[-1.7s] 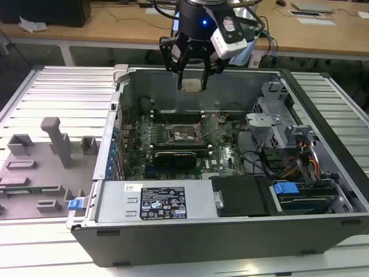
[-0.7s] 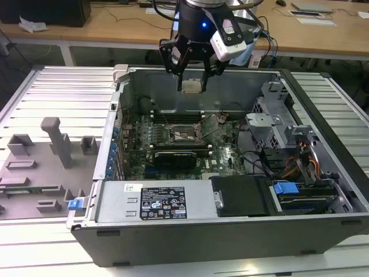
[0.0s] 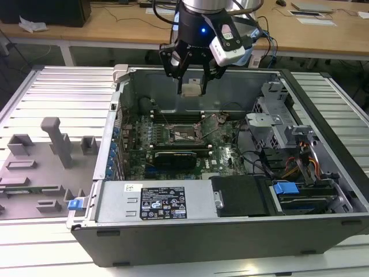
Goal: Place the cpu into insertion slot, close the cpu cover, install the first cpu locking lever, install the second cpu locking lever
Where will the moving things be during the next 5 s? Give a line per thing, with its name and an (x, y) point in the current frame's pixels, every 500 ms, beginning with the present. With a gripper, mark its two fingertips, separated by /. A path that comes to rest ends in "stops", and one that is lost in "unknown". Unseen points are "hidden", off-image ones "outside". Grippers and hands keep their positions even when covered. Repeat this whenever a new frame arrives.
silver square CPU: (191, 90) (191, 94) (190, 98) (190, 102) (189, 107) (188, 111) (188, 116) (188, 116) stops
gripper: (201, 93)/(181, 93) (201, 96)/(181, 95) (201, 101)/(181, 100) (200, 104)/(181, 104) (199, 108)/(180, 108) (198, 113)/(180, 112) (197, 118)/(179, 117) (198, 119)/(180, 118) (198, 121)/(181, 118) stops

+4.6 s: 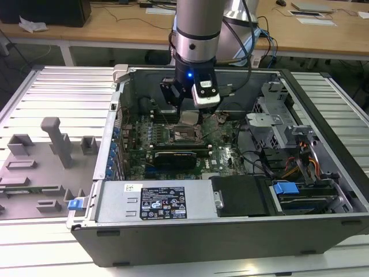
silver square CPU: (189, 118) (189, 119) (189, 120) (190, 121) (190, 122) (191, 124) (191, 125) stops
gripper: (199, 122)/(181, 118) (199, 124)/(183, 118) (199, 125)/(183, 119) (199, 127)/(184, 119) (199, 129)/(186, 120) (199, 130)/(187, 120) (199, 132)/(188, 121) (198, 134)/(189, 122) (197, 136)/(191, 124) (196, 137)/(192, 125) (195, 139)/(192, 126)

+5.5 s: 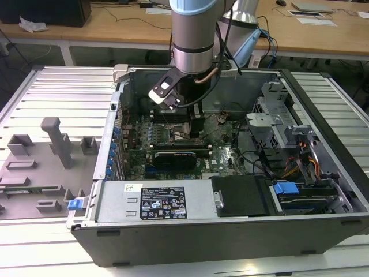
silver square CPU: (192, 128) (190, 128) (189, 129) (188, 129) (187, 129) (186, 129) (186, 129) (185, 130) stops
gripper: (194, 137)/(192, 125) (192, 137)/(190, 125) (191, 138)/(189, 125) (191, 137)/(189, 125) (189, 136)/(187, 124) (187, 137)/(185, 126) (186, 137)/(185, 125) (186, 138)/(184, 127) stops

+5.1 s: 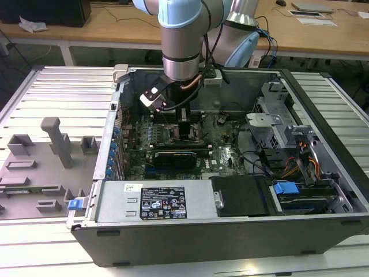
gripper: (184, 140)/(183, 129) (184, 140)/(183, 129) (184, 140)/(183, 129) (184, 140)/(183, 129) (184, 140)/(183, 129) (184, 141)/(183, 128) (185, 140)/(183, 127) (185, 138)/(184, 125) (185, 137)/(184, 126) (184, 132)/(184, 131) (184, 131)/(184, 131)

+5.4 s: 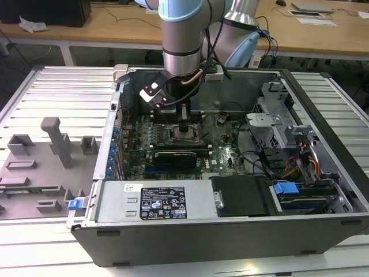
gripper: (184, 131)/(184, 131) (184, 130)/(184, 129) (185, 125)/(185, 125) (186, 118)/(186, 118) (185, 115)/(185, 115) stops

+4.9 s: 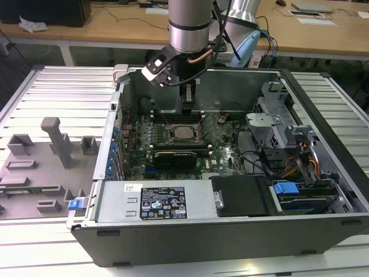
metal CPU cover frame: (208, 125) (208, 125) (208, 125) (208, 125) (208, 125) (208, 125) (208, 125) (208, 125) (208, 125) (204, 124) (200, 123)
gripper: (186, 114)/(186, 114) (189, 114)/(189, 114) (192, 114)/(192, 114) (197, 114)/(197, 114) (202, 114)/(202, 114) (215, 114)/(215, 114) (221, 115)/(221, 115) (221, 117)/(221, 117) (221, 121)/(221, 121) (219, 122)/(219, 121) (213, 122)/(213, 122)

